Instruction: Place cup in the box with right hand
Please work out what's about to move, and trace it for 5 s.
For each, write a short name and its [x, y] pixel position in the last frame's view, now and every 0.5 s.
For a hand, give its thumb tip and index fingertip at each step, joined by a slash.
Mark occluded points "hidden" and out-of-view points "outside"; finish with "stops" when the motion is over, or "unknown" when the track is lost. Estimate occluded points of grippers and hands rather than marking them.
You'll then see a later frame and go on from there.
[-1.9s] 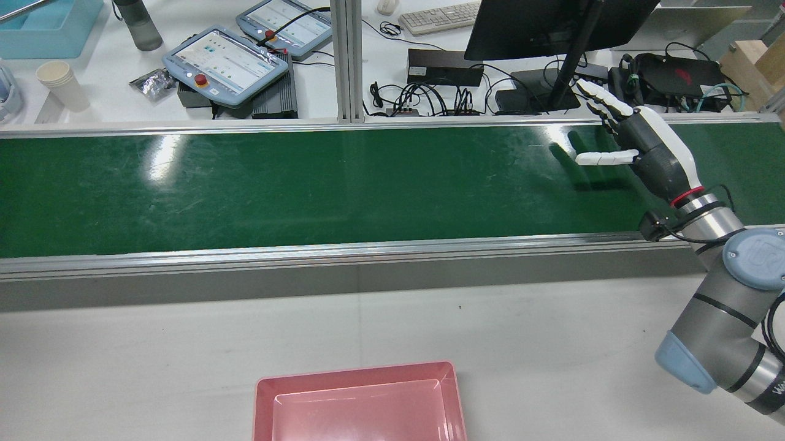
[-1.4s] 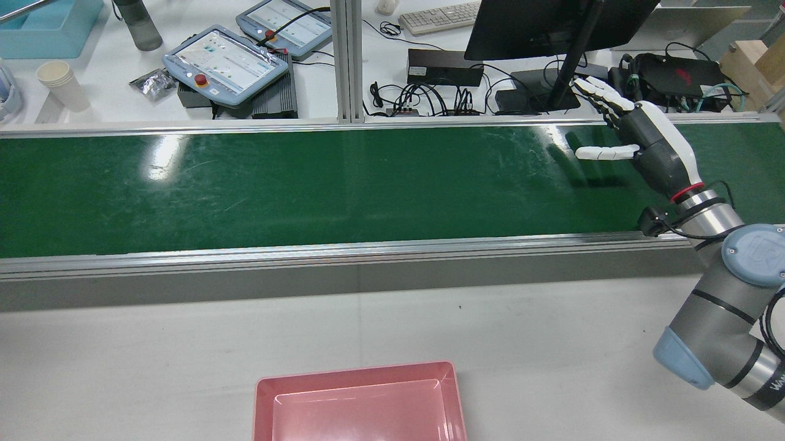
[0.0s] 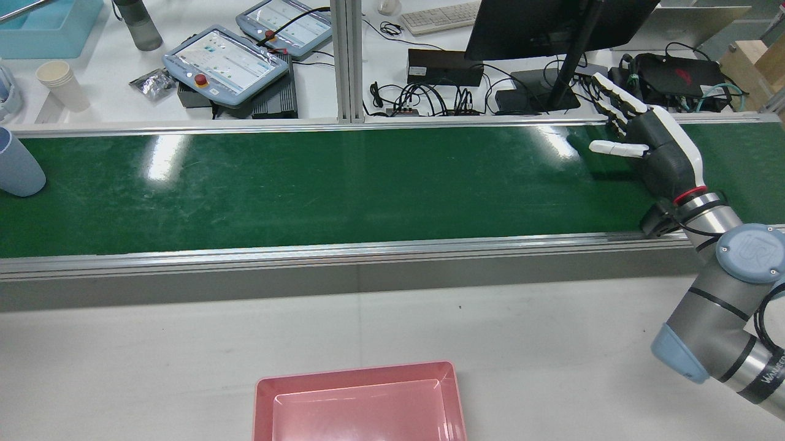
light blue plastic cup: [7, 162] [72, 158] [109, 157] [136, 157] [188, 155] [234, 153] [257, 153] [310, 152] [343, 151] [386, 149] [426, 148]
white five-fingered robot hand: [591, 146]/[596, 75] [592, 141]/[596, 66] [584, 151]/[587, 76] [580, 159]/[580, 81] [572, 160]/[573, 83] [565, 160]/[567, 82] [563, 161]/[564, 84] [562, 168]/[562, 89] stops

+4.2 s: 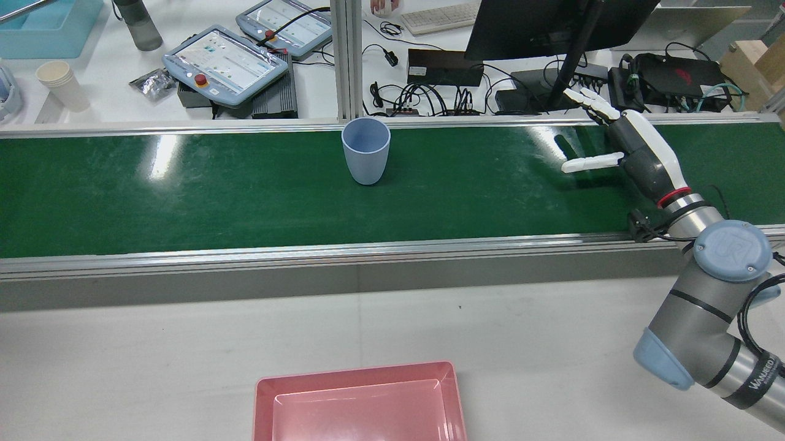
light blue plastic cup: [365, 149] [399, 148] [446, 147] [486, 146] [516, 146] [540, 144] [576, 140] [600, 136] [604, 131] [585, 142] [526, 184]
white five-fingered robot hand: [563, 168]/[565, 91] [563, 168]/[565, 91] [565, 168]/[567, 89] [565, 168]/[568, 88] [565, 168]/[568, 88] [570, 166]/[568, 93] [580, 163]/[570, 104] [588, 159]/[573, 109] [596, 152]/[584, 103] [581, 168]/[569, 112] [526, 224]/[500, 150]

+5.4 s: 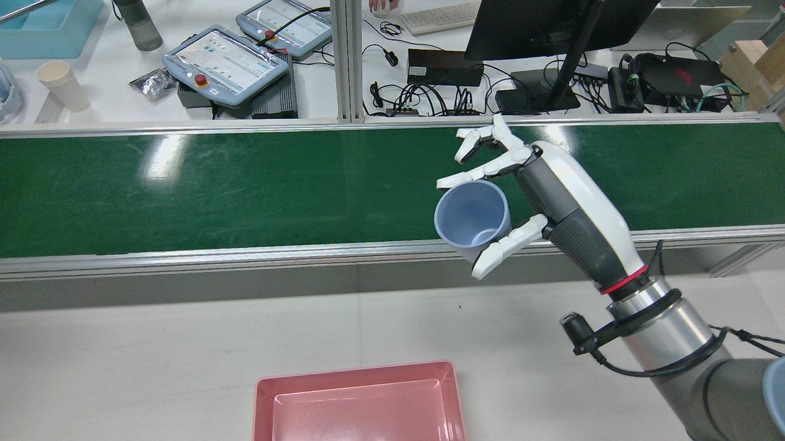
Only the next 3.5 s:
white five-fingered robot hand: [476, 273]/[439, 184] [412, 364]/[373, 251] [383, 412]/[340, 276] [480, 299]/[435, 190] [631, 123]/[592, 64] outside outside outside

